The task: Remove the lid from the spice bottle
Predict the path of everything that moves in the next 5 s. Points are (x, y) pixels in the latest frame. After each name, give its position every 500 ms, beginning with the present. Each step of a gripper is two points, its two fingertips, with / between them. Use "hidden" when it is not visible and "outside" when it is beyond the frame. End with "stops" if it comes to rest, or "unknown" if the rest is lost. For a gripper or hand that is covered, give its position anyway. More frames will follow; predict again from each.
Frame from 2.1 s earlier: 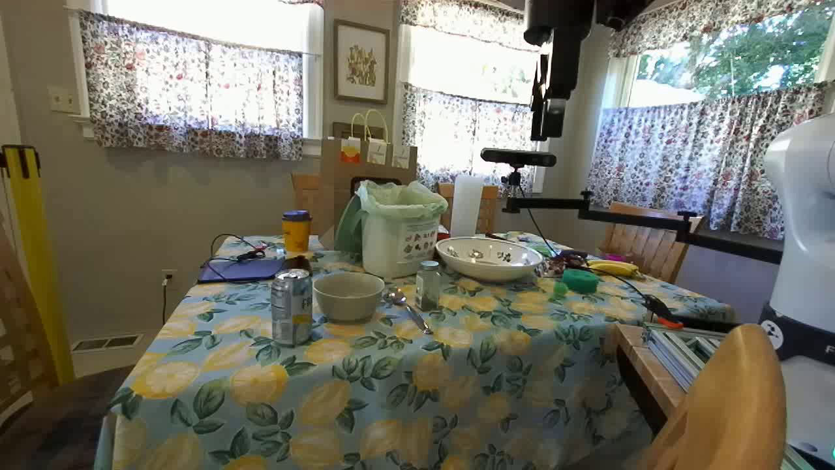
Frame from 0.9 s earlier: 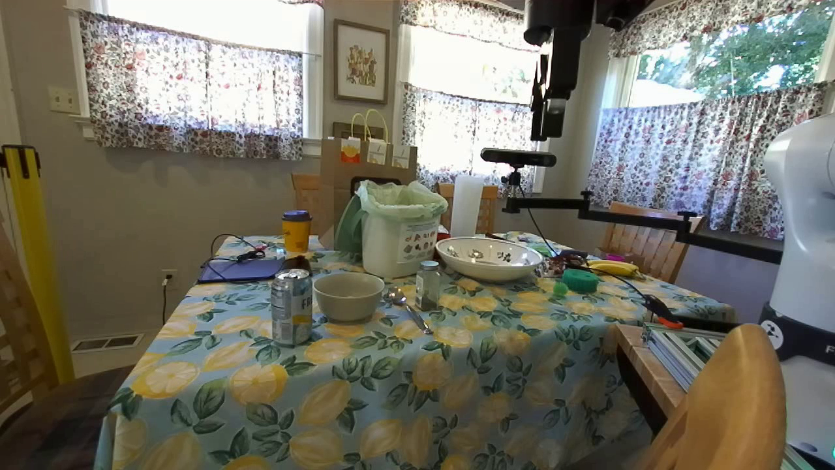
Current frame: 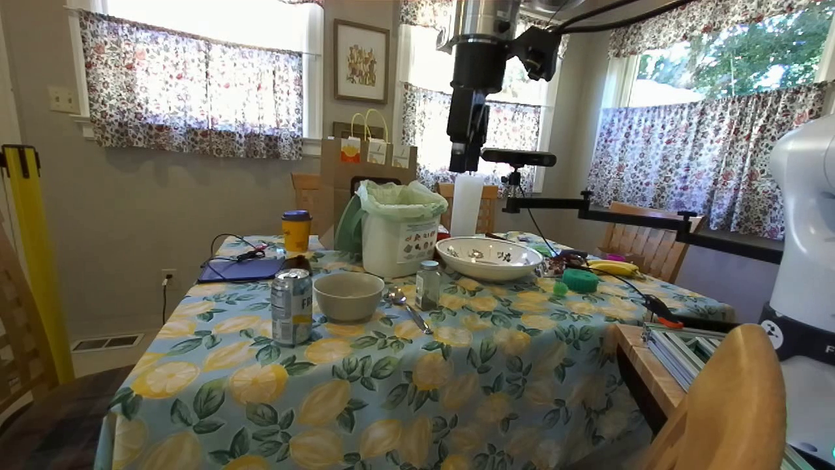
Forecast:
gripper: (469, 171)/(457, 173) (454, 190)/(431, 193) (448, 206)/(423, 210) (447, 215)/(423, 220) (444, 230)/(419, 235) (436, 235)/(410, 238) (436, 239)/(410, 243) (437, 244)/(413, 248) (441, 247)/(416, 252) stops

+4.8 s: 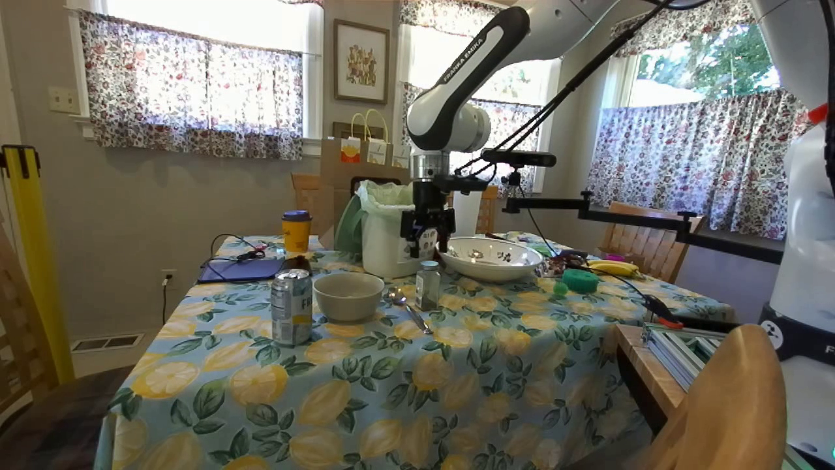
silver spice bottle lid: (429, 265) (429, 265) (429, 265) (429, 265) (429, 265) (429, 265) (428, 265) (428, 264) (425, 254) (425, 248) (421, 255)

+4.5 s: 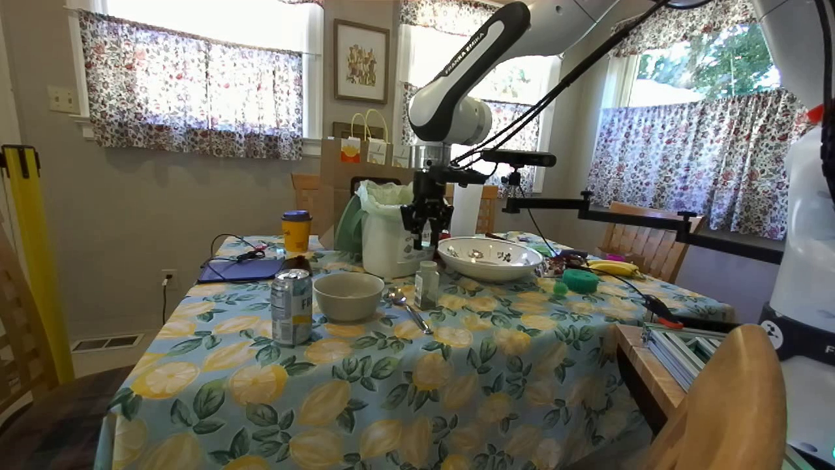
silver spice bottle lid: (425, 248) (421, 255) (417, 261) (414, 267) (414, 274) (411, 280) stops
gripper: (434, 247)/(419, 249) (429, 244)/(414, 246) (426, 261)/(410, 263) (421, 267)/(406, 269) (422, 274)/(407, 276) (419, 279)/(404, 282) (417, 278)/(401, 281) (425, 269)/(396, 273) (425, 240)/(396, 240) (425, 224)/(397, 222) (429, 221)/(404, 219)

